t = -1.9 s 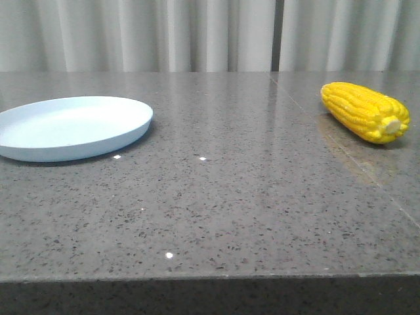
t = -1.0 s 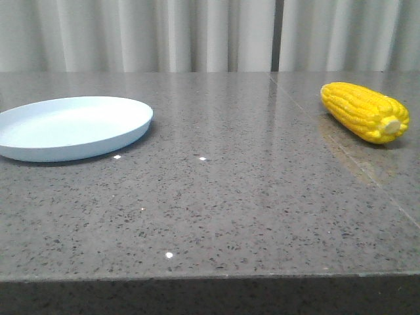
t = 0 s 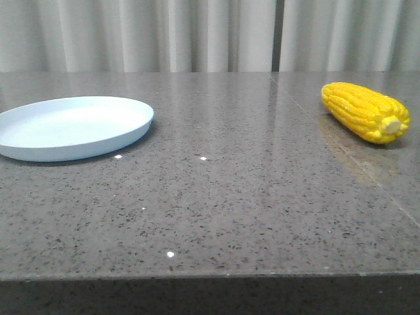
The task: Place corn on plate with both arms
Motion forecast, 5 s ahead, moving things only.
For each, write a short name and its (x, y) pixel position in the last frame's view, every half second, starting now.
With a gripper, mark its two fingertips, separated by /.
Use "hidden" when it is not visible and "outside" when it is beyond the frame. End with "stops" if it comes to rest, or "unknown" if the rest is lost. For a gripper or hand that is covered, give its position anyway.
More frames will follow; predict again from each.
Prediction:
light blue plate: (68, 128) (68, 128) (68, 128) (68, 128) (68, 128) (76, 125) (154, 88) (188, 131) stops
robot's left gripper: outside outside outside outside outside/(21, 119) (3, 117)/(6, 117) (82, 44)/(83, 43) (114, 103)/(128, 100) outside/(13, 19) outside outside

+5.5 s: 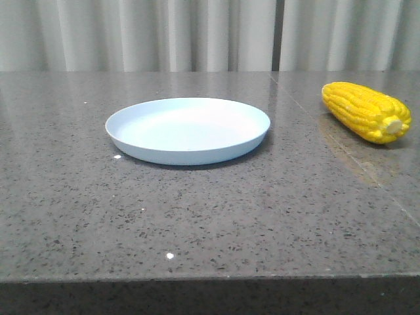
yellow corn cob: (366, 112) (366, 112) (366, 106) (310, 92) (224, 85) (215, 111) (219, 114) stops
robot's right gripper: outside (361, 73)/(415, 79) (344, 113)/(377, 118) (323, 44)/(355, 52) (204, 85)/(239, 89) (192, 106)/(233, 110) (242, 25)/(296, 36) outside outside outside outside

